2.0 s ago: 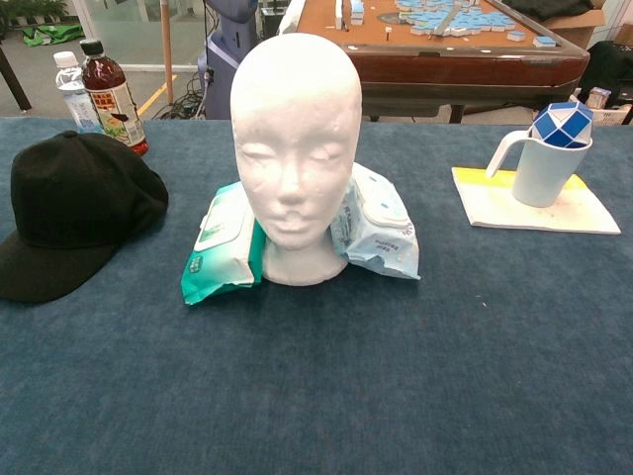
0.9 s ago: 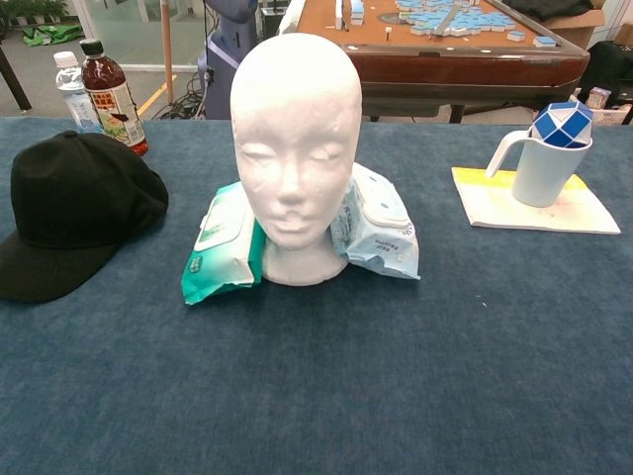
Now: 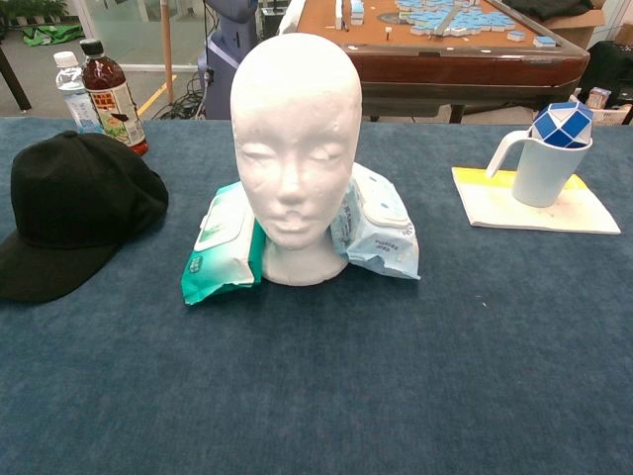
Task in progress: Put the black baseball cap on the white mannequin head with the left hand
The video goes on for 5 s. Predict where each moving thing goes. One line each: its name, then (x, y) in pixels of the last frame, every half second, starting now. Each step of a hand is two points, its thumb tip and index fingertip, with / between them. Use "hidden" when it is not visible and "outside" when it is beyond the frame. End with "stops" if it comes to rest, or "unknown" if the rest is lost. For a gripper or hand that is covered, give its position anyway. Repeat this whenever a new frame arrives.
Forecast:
black baseball cap: (75, 214) (75, 214) (75, 214) (75, 214) (75, 214) (76, 213) (80, 205) (87, 190) (90, 178) (92, 170) (90, 166)
left robot hand: outside outside outside outside outside outside (6, 279)/(4, 247) (11, 258)/(5, 224) (12, 238)/(5, 209) (13, 224)/(1, 210) (12, 213)/(9, 196)

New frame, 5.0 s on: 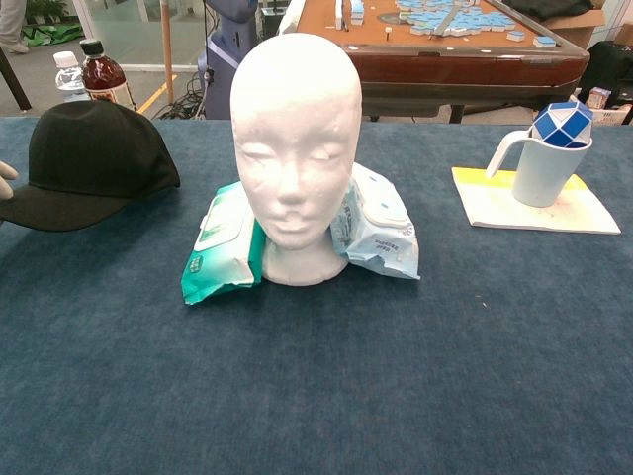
black baseball cap: (90, 166) (91, 164) (86, 157) (77, 145) (68, 135) (69, 127) (69, 122) (73, 113) (84, 97) (100, 84) (115, 60)
left robot hand: (12, 213)/(9, 196) (12, 206)/(11, 196) (10, 202)/(9, 191) outside outside outside outside (1, 29)/(23, 10) (3, 7)/(30, 0) (22, 2)/(43, 0) outside

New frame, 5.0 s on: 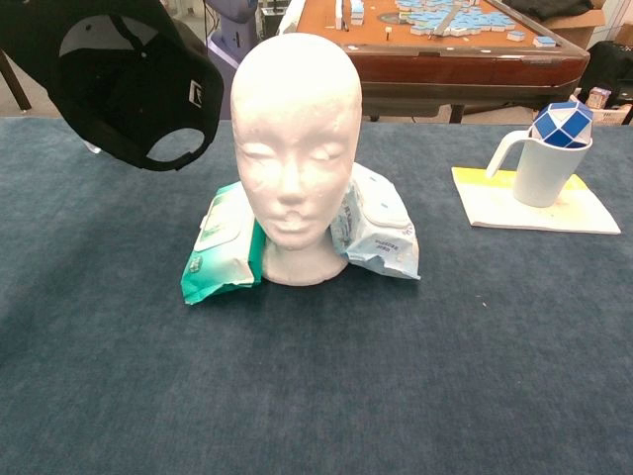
black baseball cap: (115, 60) (158, 33) (218, 20) (272, 19) (275, 32) (265, 54) (262, 70) (266, 85) (270, 91) stops
left robot hand: outside outside outside outside outside (210, 0)/(214, 0) (200, 6)/(206, 0) (195, 33)/(194, 0) (194, 73)/(189, 0) (174, 124)/(176, 20) (111, 164)/(116, 36)

